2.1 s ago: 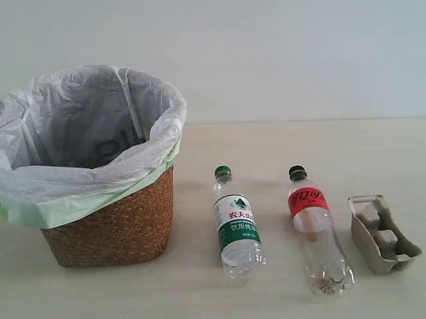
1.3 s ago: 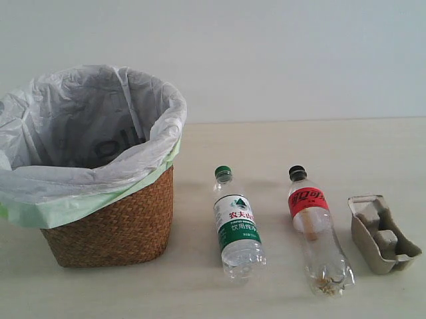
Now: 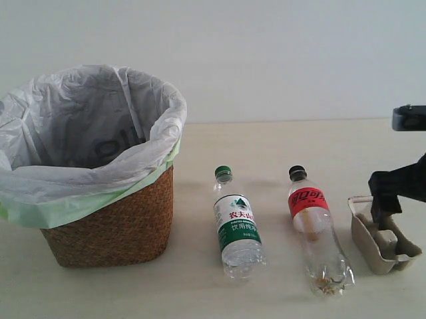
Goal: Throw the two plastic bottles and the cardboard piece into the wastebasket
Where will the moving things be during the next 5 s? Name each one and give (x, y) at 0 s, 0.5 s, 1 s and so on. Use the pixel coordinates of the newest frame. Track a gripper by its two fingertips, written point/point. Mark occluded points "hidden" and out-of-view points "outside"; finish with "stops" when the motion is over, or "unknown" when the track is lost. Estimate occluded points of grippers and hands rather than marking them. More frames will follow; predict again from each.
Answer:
cardboard egg carton piece: (382, 235) (384, 235) (388, 205) (364, 158) (313, 121) hidden hidden hidden hidden hidden hidden
green-label water bottle: (237, 226) (237, 226) (237, 226) (237, 226) (237, 226) (237, 226) (237, 226) (237, 226) (237, 226) (236, 226) (311, 106)
robot's right gripper: (381, 218)/outside (352, 239)/(404, 230) (372, 233)/(388, 230) (391, 95)/(410, 93) (370, 106)/(390, 105) outside/(193, 18) (200, 73)/(262, 72) (256, 168)/(302, 159) (225, 206)/(276, 201) (215, 238)/(249, 232) (277, 133)/(317, 119)

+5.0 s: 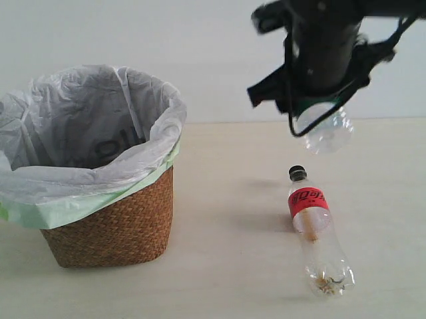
green-label water bottle: (317, 97) (314, 71) (101, 136) (87, 169) stops
red-label cola bottle: (318, 233) (318, 233) (318, 233) (318, 233) (319, 226) (319, 218) (319, 210) (377, 67) (286, 102) (85, 150) (77, 174)
robot's right gripper: (285, 120)/(326, 106) (297, 78)/(344, 65) outside/(182, 22) (239, 116)/(296, 101) (307, 212)/(362, 200) (296, 237)/(332, 230) (301, 216)/(331, 207) (342, 49)/(383, 39) (259, 96)/(293, 93) (135, 7)/(207, 28) (214, 73)/(214, 73)

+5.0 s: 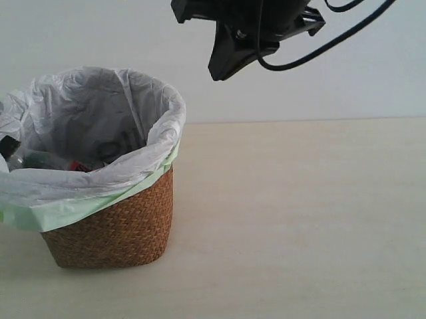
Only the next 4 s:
robot's right gripper: (214, 73)/(214, 73) (301, 92)/(301, 92) (421, 168)/(421, 168) outside outside outside outside outside outside

